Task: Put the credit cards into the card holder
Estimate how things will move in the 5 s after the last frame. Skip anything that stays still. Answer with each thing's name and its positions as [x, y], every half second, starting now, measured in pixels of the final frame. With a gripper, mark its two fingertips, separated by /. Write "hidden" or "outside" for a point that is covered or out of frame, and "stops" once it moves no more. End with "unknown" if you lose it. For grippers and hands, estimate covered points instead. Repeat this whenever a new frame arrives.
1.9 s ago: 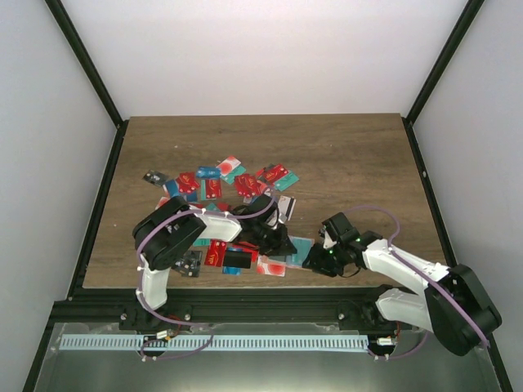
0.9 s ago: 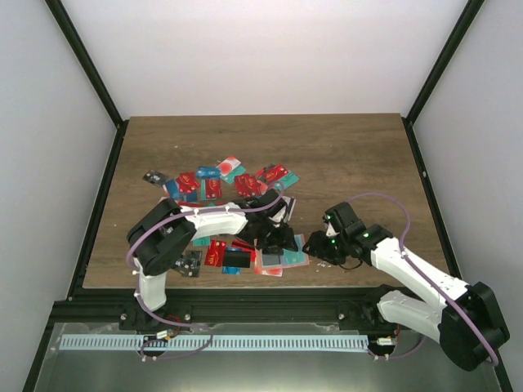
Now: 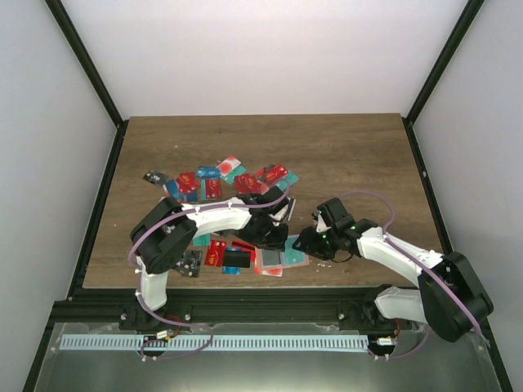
teal card: [293, 251] [293, 251] [293, 251] [293, 251] [293, 251] [293, 251] [292, 250] [286, 249] [274, 252] stops
robot's left gripper: [283, 250]/[283, 250] [284, 251]/[284, 251] [284, 251]/[284, 251] [284, 251]/[284, 251] [284, 251]/[284, 251] [284, 251]/[284, 251] [283, 251]/[283, 251] [276, 240]/[277, 240] [238, 248]/[245, 247] [216, 254]/[230, 250] [227, 242]/[242, 243]
robot's right gripper: [293, 246]/[305, 251] [294, 249]/[306, 254] [292, 249]/[304, 254] [293, 249]/[307, 254] [292, 249]/[303, 252] [290, 250]/[301, 253] [286, 248]/[295, 251] [278, 252]/[288, 255] [253, 253]/[266, 255] [243, 245]/[257, 247] [258, 266]/[273, 269]

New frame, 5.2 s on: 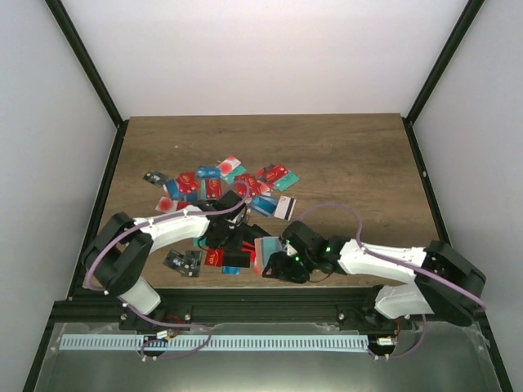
plain black card: [237, 259] [237, 260] [237, 262] [237, 262] [237, 262] [237, 262] [237, 263] [239, 270] [240, 275] [241, 277] [240, 279]
blue card: [232, 261] [235, 263] [240, 265] [240, 265] [240, 265] [240, 265] [240, 267] [240, 275] [240, 279] stops
red card with black stripe: [243, 251] [243, 252] [243, 256] [243, 256] [243, 256] [243, 256] [243, 257] [243, 265] [241, 270] [238, 274] [237, 275]
robot's left gripper: [227, 245]/[241, 247] [227, 260]/[241, 262] [224, 264]/[240, 265] [218, 244]/[236, 248] [223, 261]/[238, 265] [231, 239]/[244, 242] [232, 246]/[243, 249] [233, 262]/[244, 265] [232, 270]/[243, 272] [231, 271]/[242, 273] [224, 268]/[236, 270]
robot's right gripper: [263, 275]/[279, 279] [263, 289]/[281, 293] [258, 297]/[275, 303] [266, 295]/[284, 304] [246, 290]/[265, 302] [242, 288]/[260, 301] [241, 287]/[258, 300] [241, 283]/[256, 297] [240, 286]/[250, 296] [237, 286]/[240, 289] [236, 290]/[240, 293]

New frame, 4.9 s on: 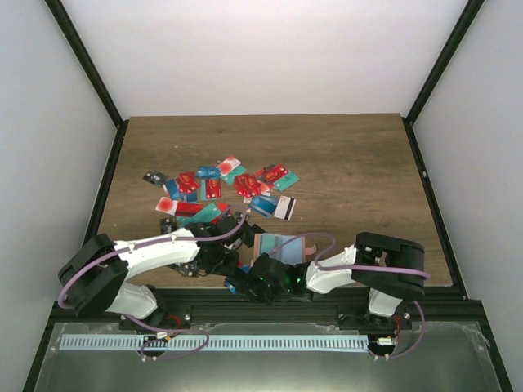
plain black card: [240, 278] [240, 279] [240, 279] [242, 274] [251, 246] [262, 214] [265, 202] [265, 201] [268, 225] [269, 246] [273, 247]
robot's left gripper: [225, 271]/[236, 273] [223, 267]/[235, 269] [223, 264]/[233, 265] [222, 253]/[235, 253] [224, 230]/[240, 226] [242, 212]/[252, 205] [258, 207]/[262, 203] [262, 202]/[262, 202] [267, 226]/[267, 226] [269, 244]/[270, 244] [275, 244]/[275, 244]
robot's right gripper: [236, 289]/[240, 292] [239, 292]/[243, 295] [239, 291]/[239, 291] [239, 287]/[239, 287] [245, 255]/[246, 256] [259, 221]/[259, 221] [259, 214]/[259, 214] [257, 211]/[265, 219] [284, 242]/[302, 252] [301, 254]/[312, 262] [301, 256]/[312, 262]

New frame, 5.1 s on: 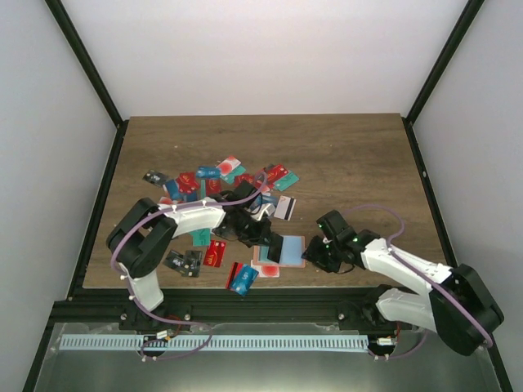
pink card holder with clear sleeves: [279, 250] [281, 250] [281, 249] [277, 245] [276, 244] [276, 244] [276, 244] [274, 243] [271, 242] stops
teal card: [267, 249] [269, 249] [268, 248] [265, 242] [264, 241] [265, 241] [264, 241] [261, 240] stops
plain black card: [275, 247] [276, 248] [277, 247] [276, 243] [280, 243] [285, 244] [285, 244] [284, 243] stops
robot's left gripper: [275, 244]/[275, 244] [275, 245]/[275, 245] [277, 244]/[277, 244] [276, 239]/[276, 239] [278, 239]/[279, 239] [284, 241]/[284, 241] [281, 243]/[287, 241] [272, 243]/[282, 241] [275, 241]/[285, 239] [273, 237]/[288, 234] [278, 229]/[281, 229]
robot's right gripper: [303, 256]/[313, 262] [302, 255]/[311, 260] [298, 252]/[307, 257] [294, 251]/[302, 255] [293, 250]/[301, 254] [293, 250]/[301, 254] [292, 248]/[301, 252] [292, 247]/[300, 251] [287, 245]/[295, 249] [286, 240]/[296, 244] [284, 236]/[296, 242]

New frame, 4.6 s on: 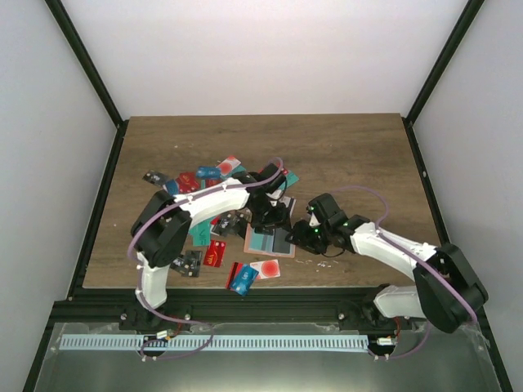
robot's left gripper: [273, 233]/[290, 230] [275, 234]/[275, 234] [272, 241]/[272, 241] [272, 243]/[272, 243] [272, 243]/[272, 243] [272, 243]/[272, 243] [272, 242]/[272, 242] [258, 223]/[260, 223] [229, 232]/[231, 231] [223, 247]/[229, 247] [221, 266]/[226, 266]
robot's right gripper: [286, 239]/[298, 245] [283, 236]/[295, 242] [286, 235]/[297, 242] [283, 238]/[294, 245] [281, 239]/[292, 246] [279, 236]/[290, 242] [274, 235]/[285, 241] [261, 225]/[271, 231] [242, 225]/[253, 230] [247, 237]/[259, 242] [234, 283]/[248, 287]

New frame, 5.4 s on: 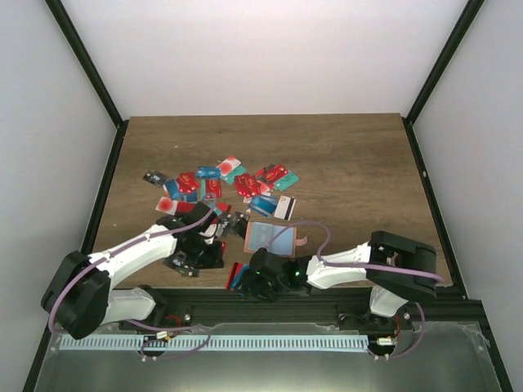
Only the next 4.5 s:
blue card: [244, 280] [244, 280] [244, 279] [247, 275] [257, 238] [264, 220] [263, 222] [259, 219] [257, 214] [263, 211]
robot's left gripper: [219, 266]/[223, 266] [215, 265]/[218, 265] [214, 265]/[217, 265] [214, 264]/[217, 264] [221, 233]/[229, 233] [235, 216]/[247, 216] [251, 211]/[255, 211] [256, 213]/[256, 213] [256, 205]/[256, 205] [255, 207]/[259, 206]
robot's right gripper: [235, 290]/[249, 295] [236, 288]/[246, 294] [242, 290]/[245, 293] [245, 288]/[245, 288] [247, 259]/[247, 259] [267, 233]/[267, 233] [266, 240]/[266, 240] [260, 236]/[261, 235] [264, 218]/[265, 218] [265, 213]/[265, 213]

